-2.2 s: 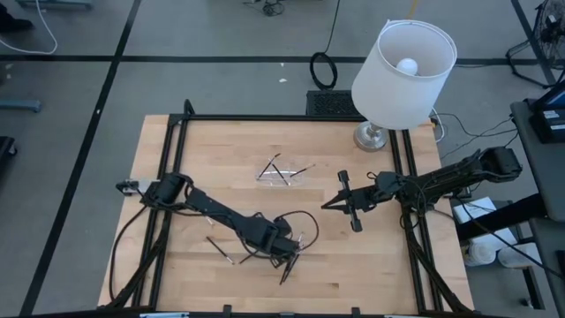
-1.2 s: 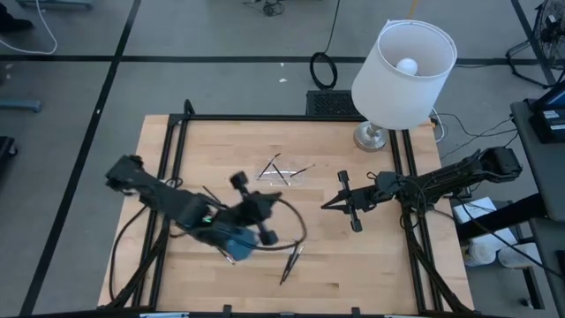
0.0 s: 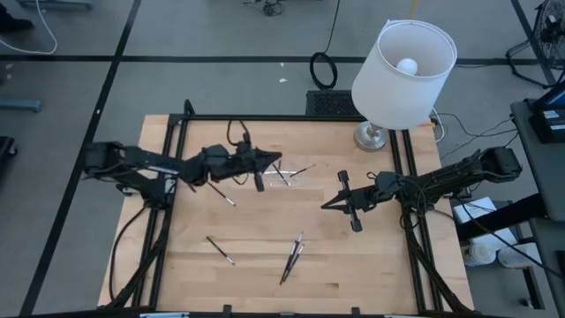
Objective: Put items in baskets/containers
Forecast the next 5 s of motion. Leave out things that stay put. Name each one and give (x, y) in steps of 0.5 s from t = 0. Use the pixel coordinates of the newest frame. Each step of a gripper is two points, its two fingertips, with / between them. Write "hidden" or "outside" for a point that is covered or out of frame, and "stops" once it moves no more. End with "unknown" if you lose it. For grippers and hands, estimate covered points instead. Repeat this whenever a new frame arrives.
thin black brush: (299, 171) (299, 172) (299, 173) (296, 176) (292, 180) stops
robot's left gripper: (281, 153)/(281, 153) (288, 154)/(288, 154) (289, 159)/(289, 159) (288, 162)/(288, 162) (289, 160)/(291, 165) (277, 203)/(277, 210) (263, 229)/(263, 236) (266, 220)/(266, 227) (266, 217)/(267, 224) (266, 217)/(267, 224) (257, 231)/(257, 238)

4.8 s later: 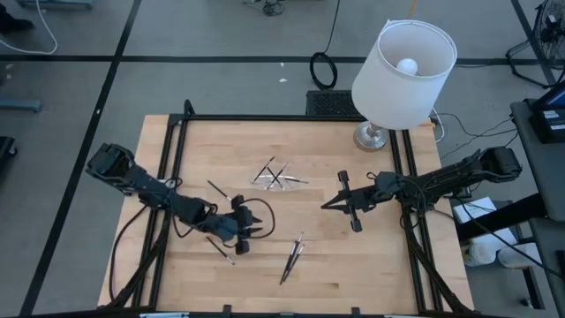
robot's left gripper: (263, 222)/(263, 229) (247, 249)/(246, 257) (237, 261)/(234, 268) (236, 263)/(233, 269) (237, 261)/(233, 267) (233, 257)/(230, 264) (235, 260)/(232, 267) (235, 260)/(232, 266) (235, 265)/(234, 267) (236, 265)/(235, 266) (250, 264)/(250, 264)

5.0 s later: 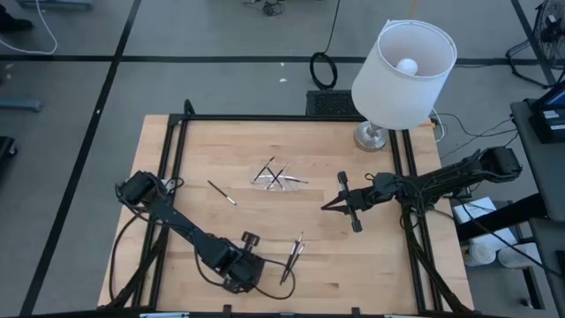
robot's left gripper: (250, 264)/(250, 264) (266, 249)/(266, 249) (275, 204)/(275, 204) (267, 159)/(267, 159) (260, 153)/(260, 153) (252, 156)/(252, 156) (253, 156)/(253, 156) (262, 157)/(262, 157) (274, 161)/(274, 161) stops

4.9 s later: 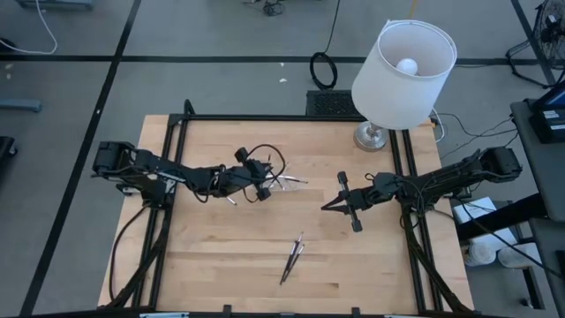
robot's left gripper: (271, 163)/(273, 166) (264, 154)/(268, 161) (251, 189)/(251, 189) (240, 183)/(240, 184) (246, 188)/(246, 189) (248, 191)/(249, 193) (249, 194)/(249, 195) (248, 193)/(249, 196) (249, 193)/(249, 196) (249, 197)/(249, 199) (249, 198)/(249, 200)
robot's right gripper: (322, 208)/(322, 208) (322, 208)/(322, 208) (321, 205)/(321, 205) (322, 209)/(322, 209) (325, 220)/(325, 220) (323, 211)/(323, 211) (319, 213)/(319, 213) (311, 229)/(311, 229) (310, 244)/(308, 241) (306, 236)/(301, 229) (303, 236)/(299, 229)

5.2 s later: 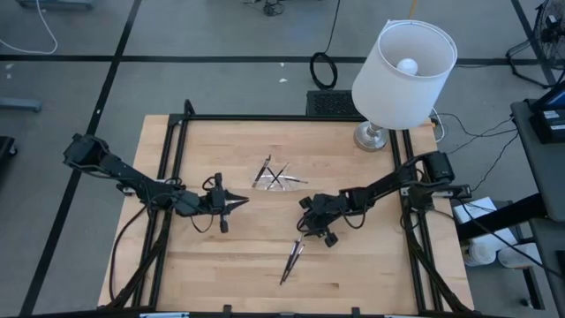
thin black brush: (294, 252) (294, 252) (294, 252) (293, 251) (292, 244) (295, 230) (297, 203) (299, 175) (292, 178) (288, 177) (288, 176)
thin black brush: (289, 262) (289, 262) (288, 262) (283, 259) (268, 246) stops
robot's right gripper: (302, 236)/(298, 230) (304, 236)/(301, 231) (304, 235)/(302, 232) (305, 234)/(304, 233) (307, 235)/(307, 235) (310, 225)/(310, 225) (313, 195)/(313, 195) (315, 169)/(315, 169) (306, 171)/(306, 171) (301, 169)/(301, 169) (305, 163)/(304, 158)

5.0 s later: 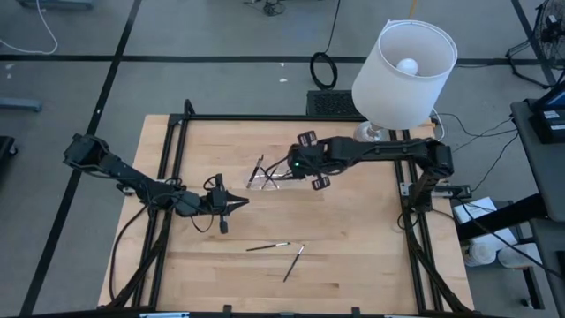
robot's right gripper: (305, 163)/(304, 158) (316, 168)/(316, 166) (311, 223)/(311, 223) (311, 213)/(311, 213) (312, 218)/(312, 218) (311, 218)/(311, 218) (311, 217)/(311, 217) (311, 219)/(311, 219) (304, 230)/(304, 230) (280, 245)/(280, 245) (278, 259)/(277, 255)

